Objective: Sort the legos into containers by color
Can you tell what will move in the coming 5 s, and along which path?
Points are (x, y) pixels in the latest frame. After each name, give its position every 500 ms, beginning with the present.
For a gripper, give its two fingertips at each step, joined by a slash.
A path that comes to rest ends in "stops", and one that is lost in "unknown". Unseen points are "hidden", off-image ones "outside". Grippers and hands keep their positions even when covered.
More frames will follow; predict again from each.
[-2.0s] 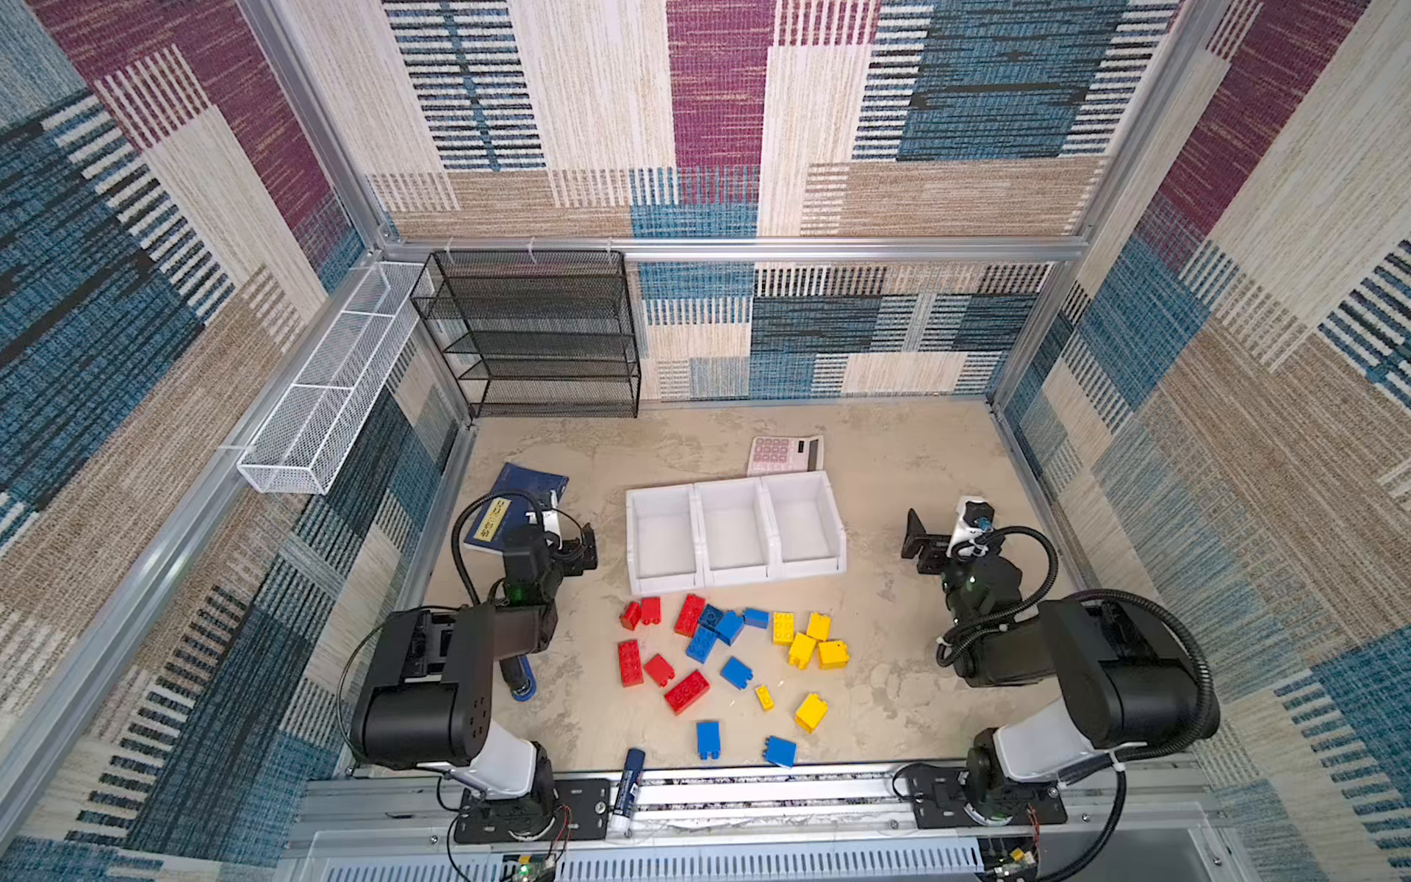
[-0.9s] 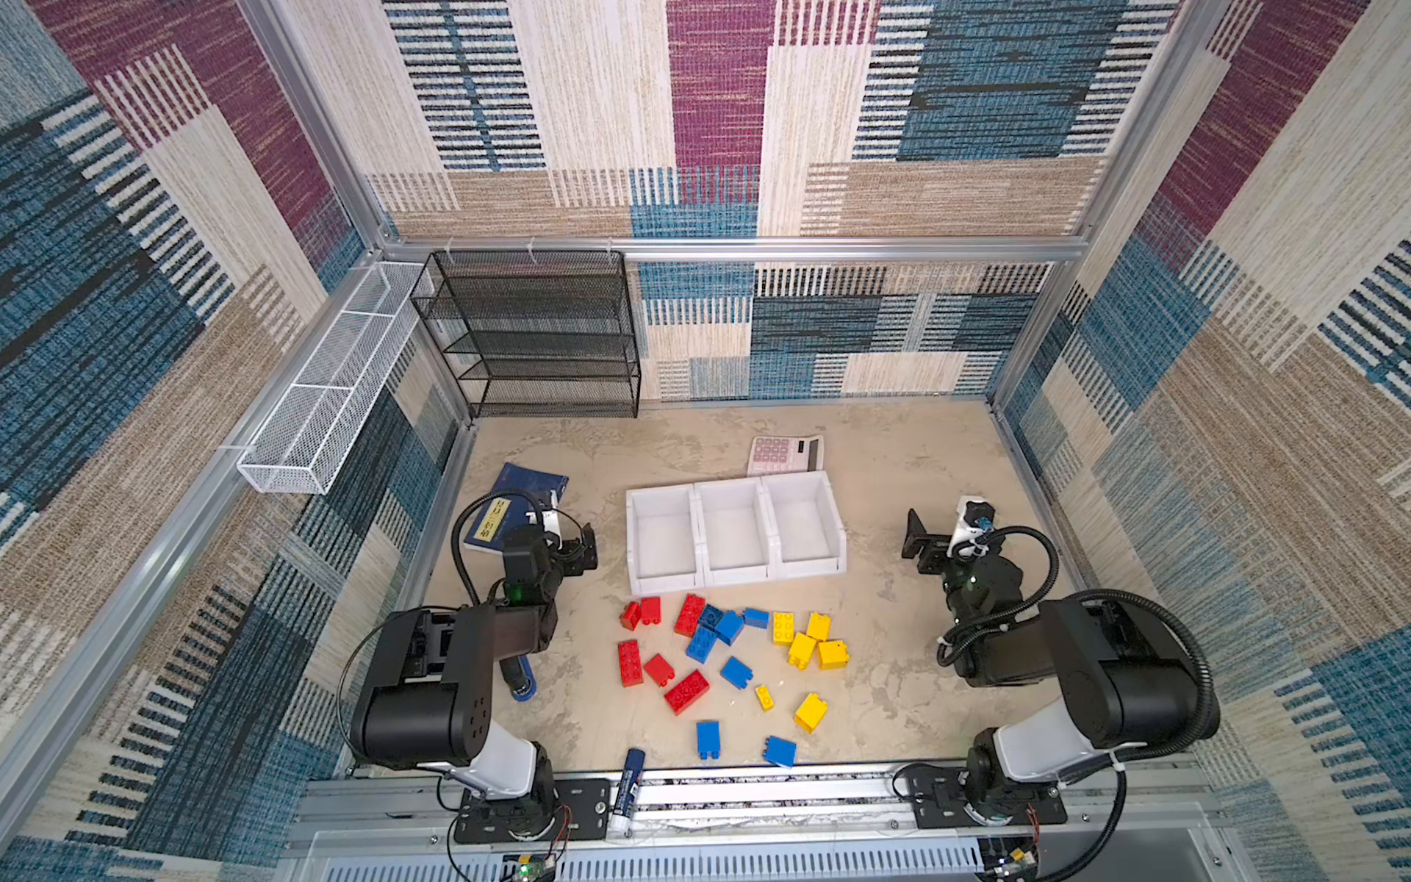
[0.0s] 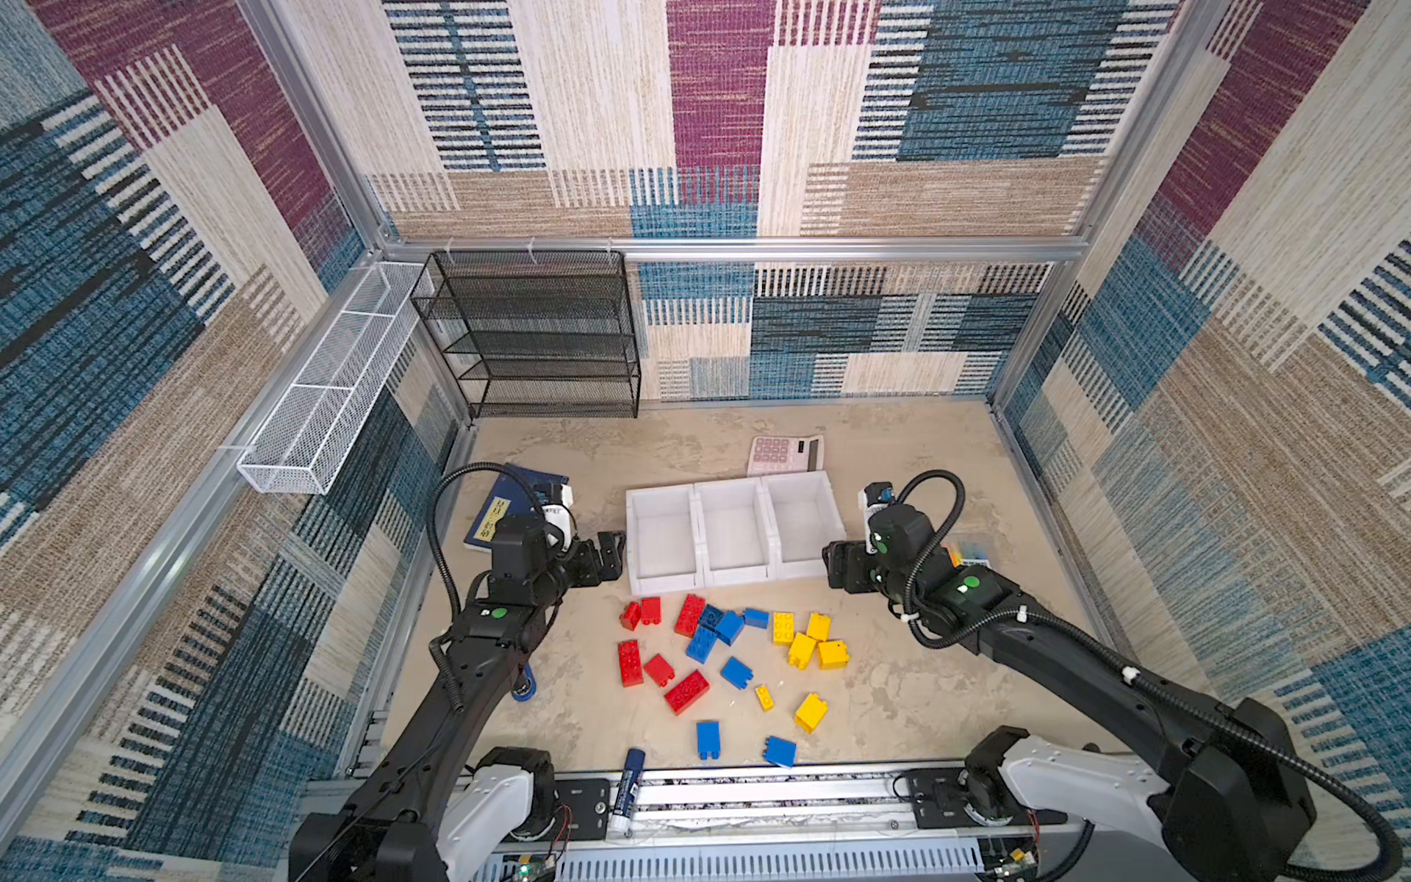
yellow square lego brick: (818, 626) (818, 626) (818, 626) hidden hidden (803, 533) (805, 529) hidden hidden hidden hidden
red square lego brick: (631, 615) (631, 615) (631, 615) (631, 615) (631, 615) (631, 615) (631, 615) hidden hidden hidden (668, 578)
robot's left gripper: (570, 540)/(622, 535) (588, 559)/(637, 554) (597, 570)/(644, 565) (595, 568)/(643, 563) (594, 571)/(642, 561) (586, 588)/(634, 575) (601, 603)/(644, 595) (610, 607)/(648, 605) (623, 613)/(648, 614) (632, 616)/(644, 617) (657, 571)/(669, 572)
robot's right gripper: (825, 551)/(872, 549) (803, 608)/(846, 607) (803, 623)/(833, 622) (802, 612)/(821, 610) (803, 519)/(820, 517) (782, 521)/(813, 517) (779, 509)/(813, 507) (782, 526)/(816, 527) stops

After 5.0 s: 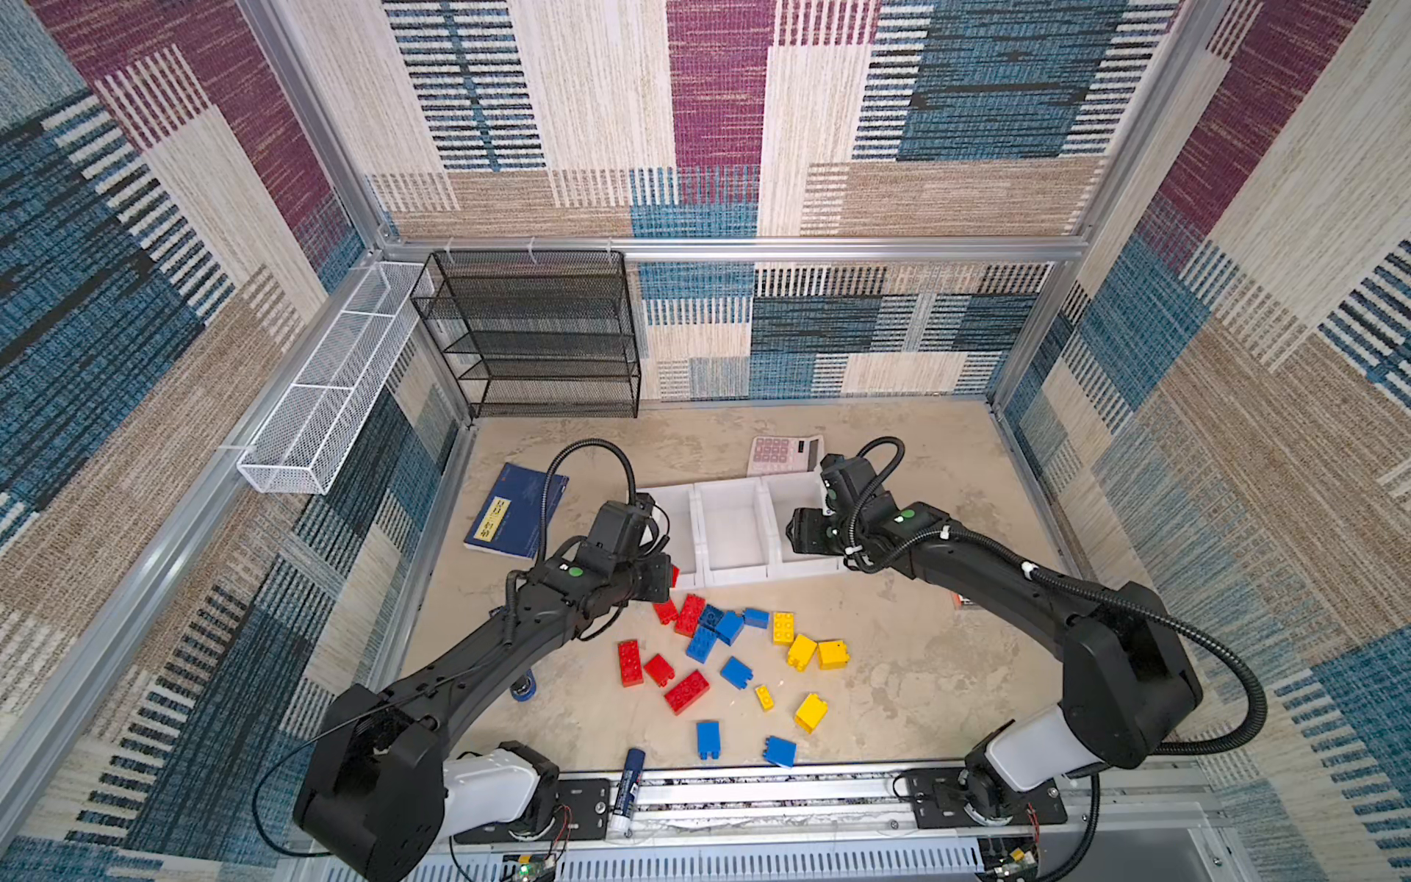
red square lego brick: (668, 578) hidden hidden hidden (661, 547) stops
blue square lego brick: (730, 626) (730, 626) (730, 626) (730, 626) (730, 626) hidden hidden hidden hidden hidden (739, 540)
robot's left gripper: (657, 571)/(669, 572) (675, 540)/(687, 541) (669, 545)/(687, 546) (655, 551)/(675, 552) (629, 573)/(650, 572) (623, 576)/(644, 574) (618, 583)/(640, 580) (617, 585)/(638, 582) (615, 593)/(636, 590) (615, 601)/(638, 598) (605, 619)/(638, 612)
robot's right gripper: (787, 531)/(822, 533) (795, 528)/(830, 531) (798, 530)/(833, 534) (784, 548)/(818, 548) (744, 598)/(777, 585) (712, 631)/(739, 608) (717, 633)/(739, 611) (729, 631)/(746, 614) (726, 544)/(747, 530) (715, 540)/(747, 524) (724, 523)/(760, 511)

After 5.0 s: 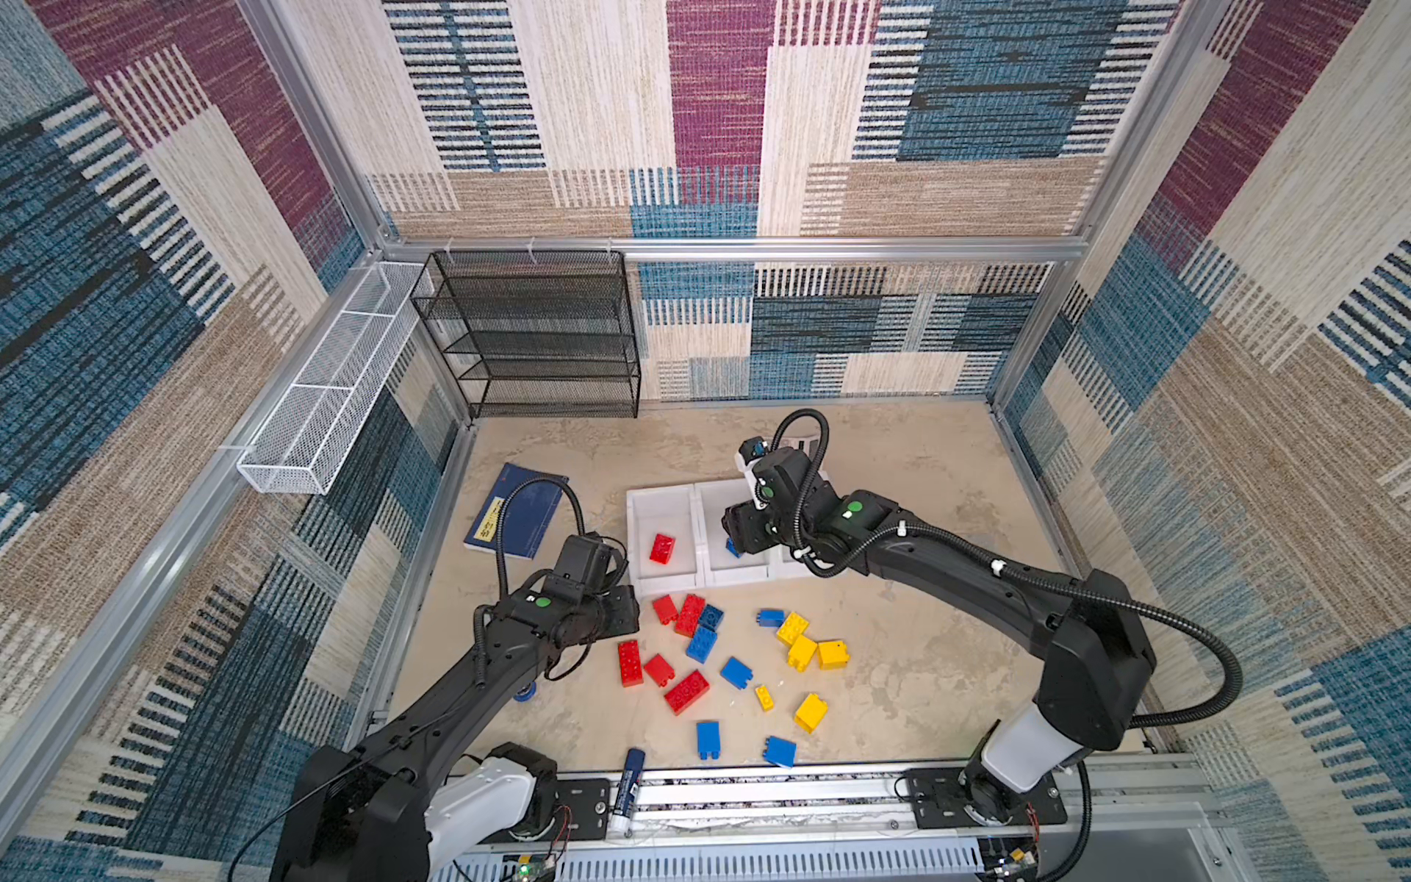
long red lego brick: (631, 661) (631, 661) (630, 661) (628, 659) (655, 600) (670, 542) (675, 551) stops
robot's left gripper: (606, 616)/(638, 610) (607, 658)/(643, 649) (616, 662)/(646, 656) (621, 656)/(638, 653) (650, 591)/(667, 588) (669, 532)/(685, 530) (662, 542)/(685, 539) (637, 570)/(661, 566) (610, 611)/(635, 604) (613, 621)/(638, 614) (617, 622)/(641, 615)
robot's right gripper: (723, 523)/(760, 510) (721, 538)/(756, 523) (745, 550)/(781, 538) (760, 553)/(797, 543) (767, 552)/(803, 543) (789, 552)/(826, 546) (795, 556)/(833, 553) (788, 580)/(825, 575) (767, 610)/(803, 604) (751, 611)/(787, 606) (754, 620)/(783, 615)

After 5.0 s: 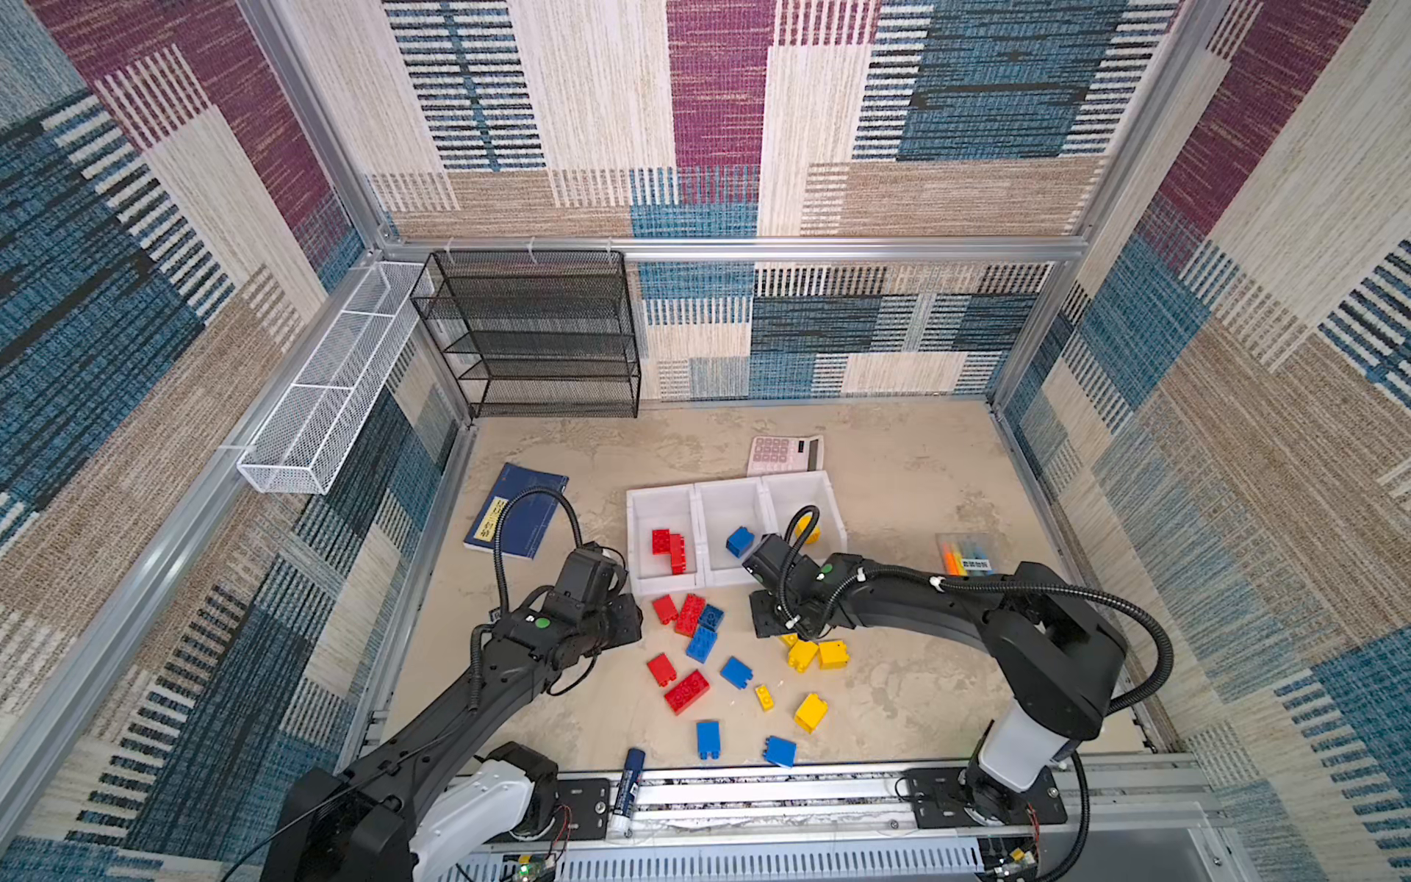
small red lego brick: (661, 668) (661, 668) (661, 668) (661, 668) (661, 668) (661, 668) (661, 668) hidden hidden hidden (657, 547)
robot's left gripper: (617, 623)/(641, 616) (615, 623)/(640, 616) (613, 626)/(637, 619) (610, 632)/(635, 625) (613, 642)/(639, 634) (630, 678)/(656, 671) (651, 669)/(677, 662) (658, 663)/(684, 662) (658, 665)/(680, 666) (665, 614)/(685, 616) (652, 533)/(670, 534)
robot's right gripper: (754, 620)/(782, 615) (751, 613)/(775, 609) (723, 546)/(746, 540) (709, 546)/(743, 537) (723, 550)/(758, 542) (750, 568)/(787, 564) (754, 568)/(791, 564) (757, 571)/(794, 568) (757, 572)/(793, 569) (762, 575)/(798, 572) (772, 575)/(807, 572)

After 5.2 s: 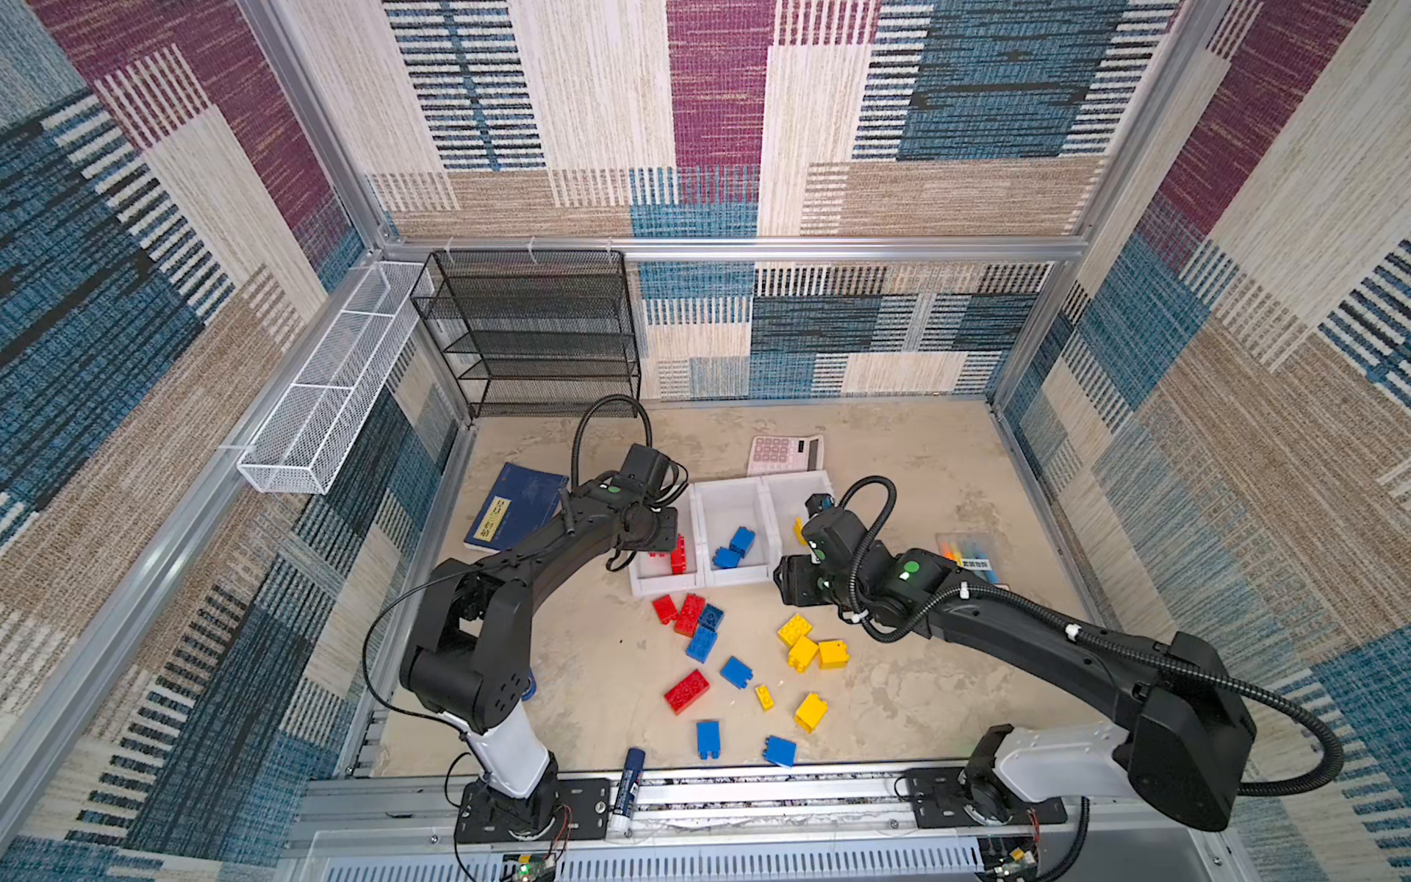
yellow rectangular lego brick: (794, 631) (794, 631) (794, 631) hidden hidden hidden hidden hidden hidden (800, 547) hidden
robot's left gripper: (649, 536)/(671, 537) (640, 537)/(668, 538) (617, 582)/(647, 577) (613, 590)/(643, 585) (611, 595)/(641, 589) (608, 598)/(638, 592) (608, 599)/(637, 594) (606, 599)/(636, 593) (603, 607)/(633, 600) (607, 610)/(637, 604) (656, 641)/(686, 648)
robot's right gripper: (775, 576)/(810, 574) (774, 578)/(810, 576) (785, 610)/(821, 607) (779, 631)/(815, 628) (764, 632)/(799, 628) (749, 627)/(783, 620) (758, 631)/(777, 626) (765, 557)/(783, 553) (779, 532)/(800, 527) (774, 531)/(808, 524) (782, 545)/(818, 538)

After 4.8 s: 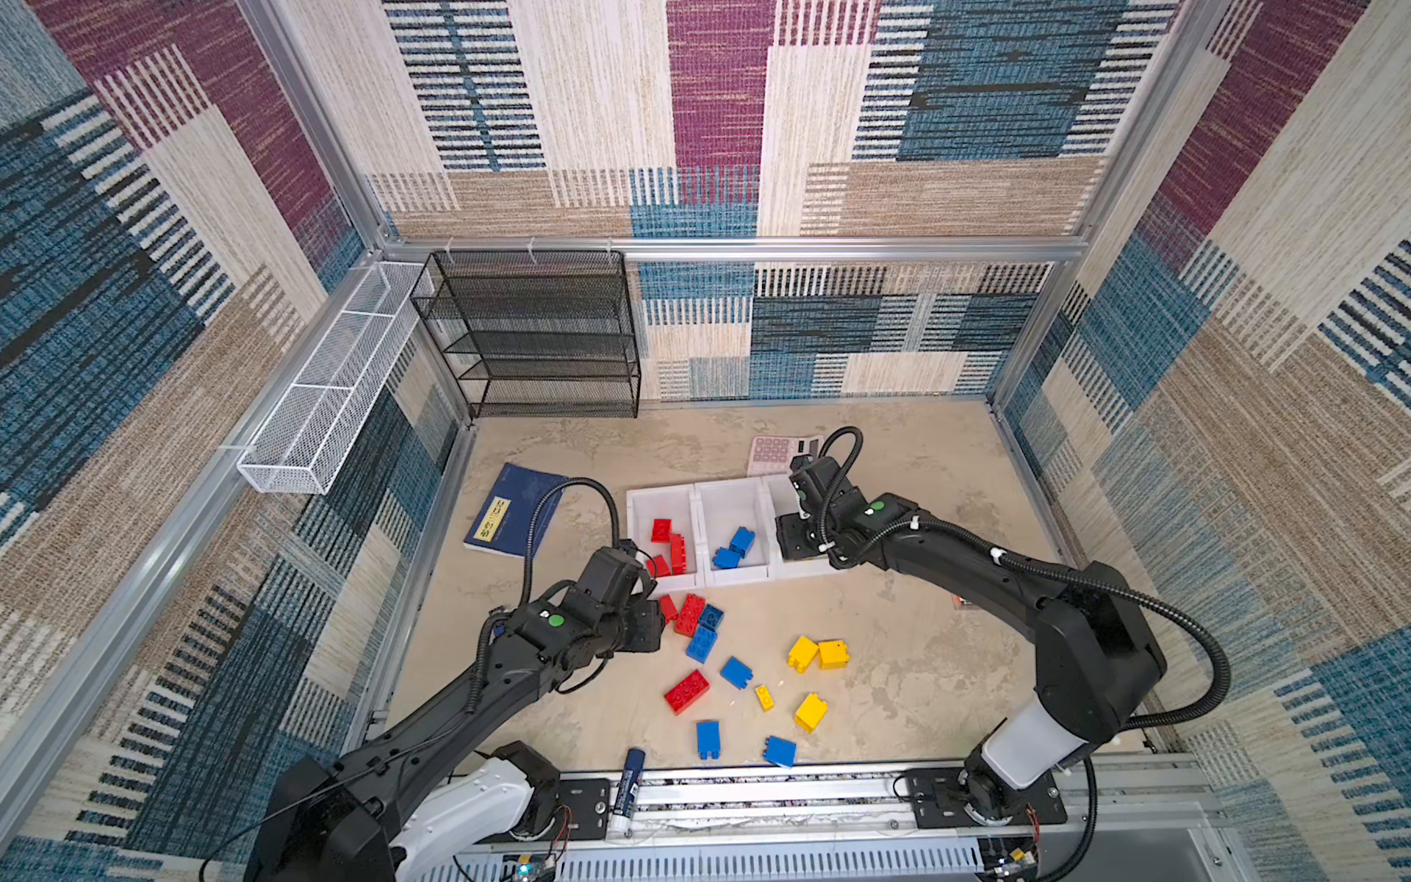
long red lego brick: (686, 690) (686, 690) (686, 690) (687, 690) (680, 654) (653, 565) (647, 548) stops
robot's left gripper: (634, 622)/(664, 623) (682, 661)/(710, 674) (686, 667)/(713, 684) (690, 676)/(709, 689) (703, 639)/(718, 648) (651, 538)/(667, 540) (643, 527)/(668, 528) (628, 544)/(656, 541) (597, 589)/(628, 582) (591, 618)/(621, 608) (591, 633)/(621, 623)
robot's right gripper: (778, 536)/(813, 529) (785, 550)/(820, 544) (787, 555)/(822, 550) (790, 562)/(825, 558) (791, 559)/(826, 555) (793, 556)/(828, 552) (801, 560)/(837, 557) (799, 565)/(835, 563) (737, 618)/(771, 606) (694, 703)/(727, 682) (693, 729)/(726, 707)

